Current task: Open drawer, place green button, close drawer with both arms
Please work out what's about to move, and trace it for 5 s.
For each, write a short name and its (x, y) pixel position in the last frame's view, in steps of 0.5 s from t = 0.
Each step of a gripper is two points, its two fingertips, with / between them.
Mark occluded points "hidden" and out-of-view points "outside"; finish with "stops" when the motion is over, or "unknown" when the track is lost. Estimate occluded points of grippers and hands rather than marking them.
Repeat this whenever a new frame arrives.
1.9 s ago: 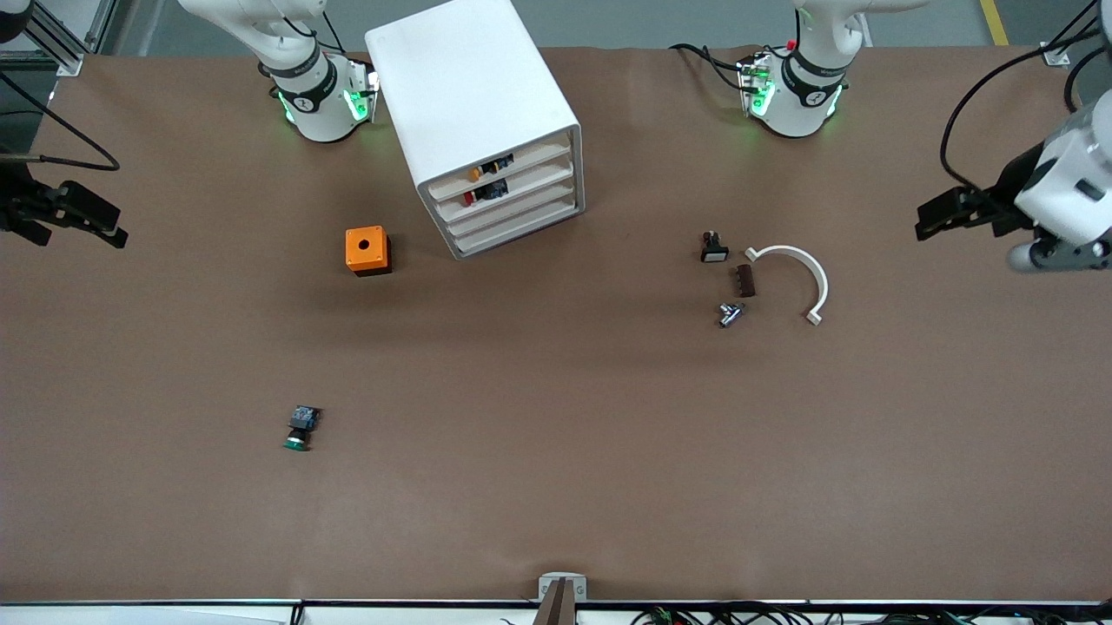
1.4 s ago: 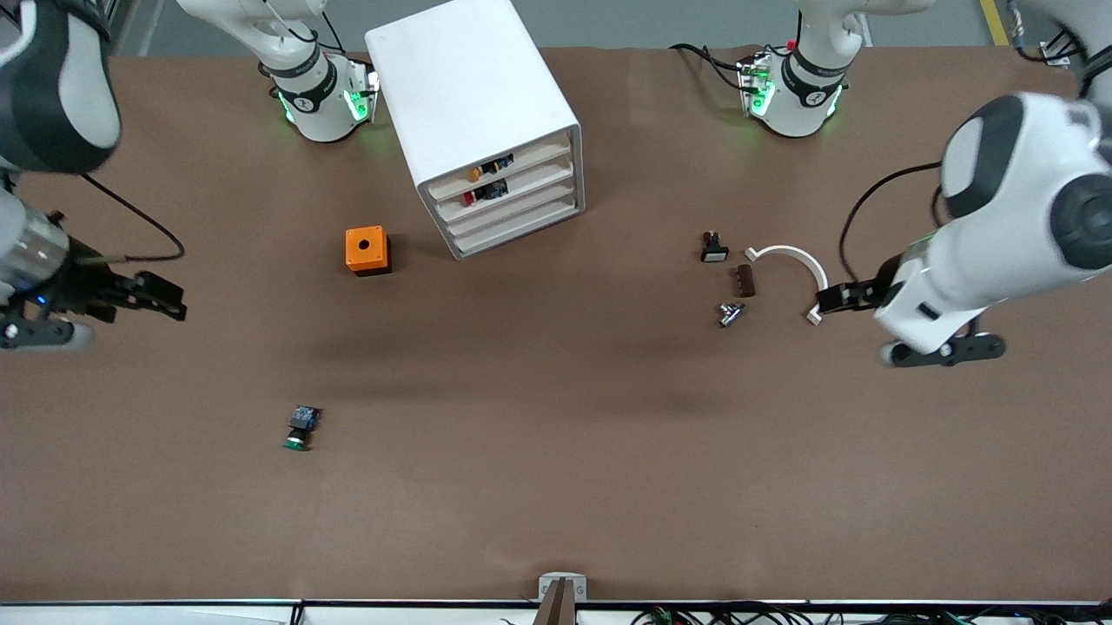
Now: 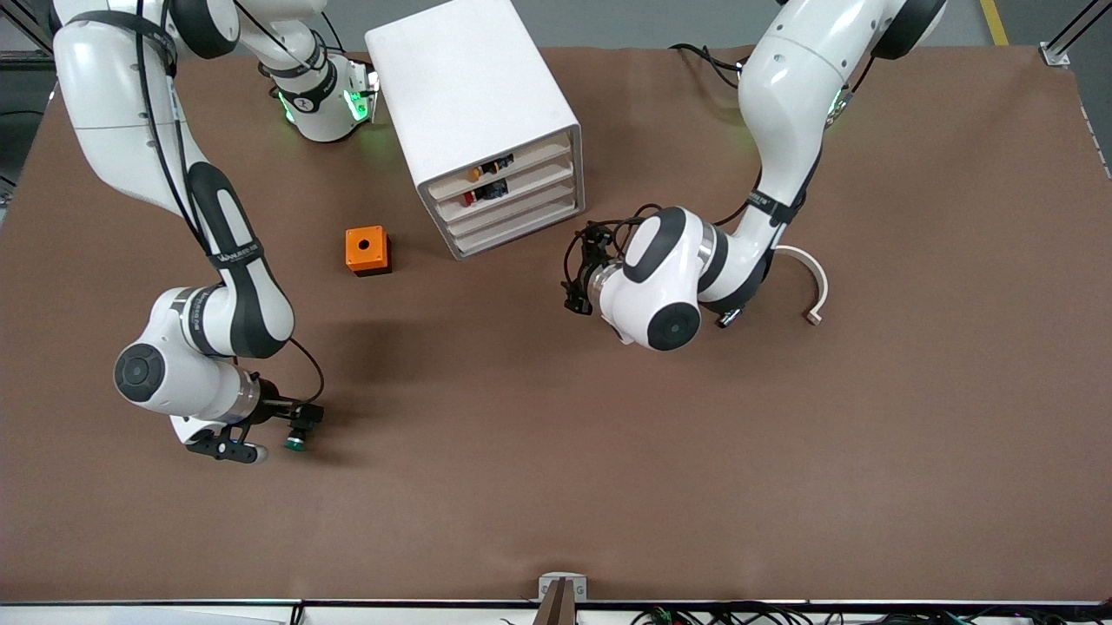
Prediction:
green push button: (302, 427) (302, 427) (300, 430) (302, 424) (314, 399) (350, 362) (401, 321) (457, 292) (511, 266) (528, 264) (530, 267)
white drawer: (495, 175) (495, 175) (495, 175) (495, 175) (495, 175) (500, 183) (524, 230) stops
robot's left gripper: (564, 281)/(577, 235) (546, 271)/(542, 231) (534, 252)/(526, 218) (527, 226)/(522, 204) (519, 214)/(516, 199) (524, 218)/(523, 214) (549, 264)/(548, 259) (555, 285)/(555, 264) (596, 333)/(597, 292) (640, 358)/(640, 312) (668, 359)/(676, 304)
robot's right gripper: (275, 408)/(317, 416) (287, 409)/(318, 415) (293, 413)/(311, 417) (293, 412)/(311, 417) (313, 375)/(332, 385) (359, 332)/(377, 346) (411, 293)/(427, 310) (482, 257)/(494, 275) (522, 248)/(531, 266) (537, 248)/(545, 266) (531, 246)/(546, 279)

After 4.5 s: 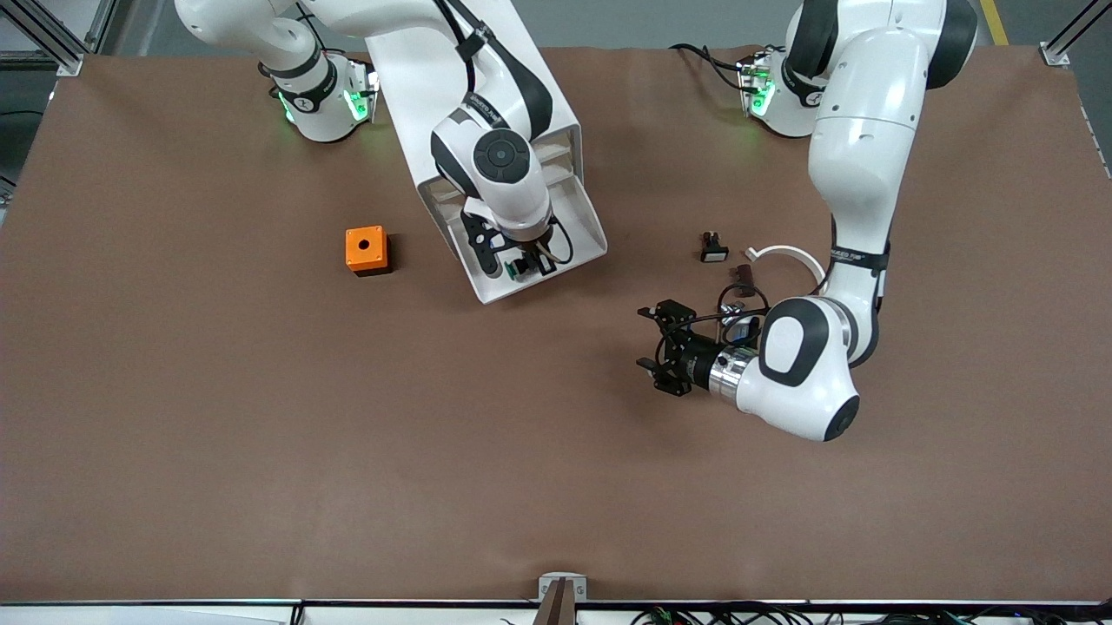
green push button: (528, 264) (530, 267) (530, 267) (530, 267) (530, 267) (530, 267) (526, 260) (518, 246) (510, 232) (505, 223) (501, 214)
white drawer: (526, 234) (526, 234) (526, 234) (526, 234) (526, 234) (526, 234) (522, 227) (514, 213) (506, 199) (502, 190) (498, 182)
robot's left gripper: (639, 358)/(640, 312) (666, 359)/(674, 304) (688, 348)/(714, 297) (678, 337)/(726, 309) (592, 328)/(642, 312) (579, 309)/(626, 302) (563, 297)/(608, 292) (538, 283)/(582, 279) (516, 257)/(559, 250) (499, 226)/(541, 220) (498, 227)/(540, 219)
robot's right gripper: (537, 248)/(545, 266) (531, 246)/(546, 279) (439, 281)/(467, 323) (271, 301)/(312, 338) (139, 285)/(192, 303) (70, 236)/(130, 247) (47, 232)/(110, 245) (55, 244)/(123, 254) (46, 256)/(113, 267) (48, 240)/(120, 250) (48, 239)/(120, 250)

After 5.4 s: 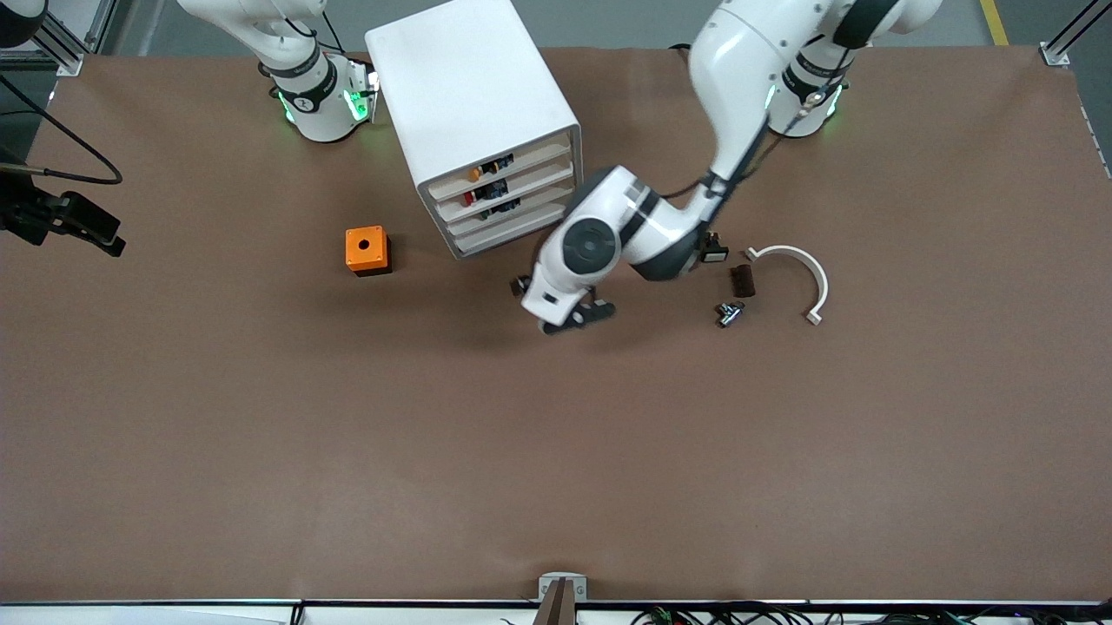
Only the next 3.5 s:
robot's left gripper: (524, 286)/(568, 273) (650, 368)/(700, 350) (770, 379)/(827, 360) (808, 352)/(868, 334) (860, 323)/(926, 309) (881, 294)/(950, 280) (925, 255)/(999, 244) (925, 224)/(1000, 215)

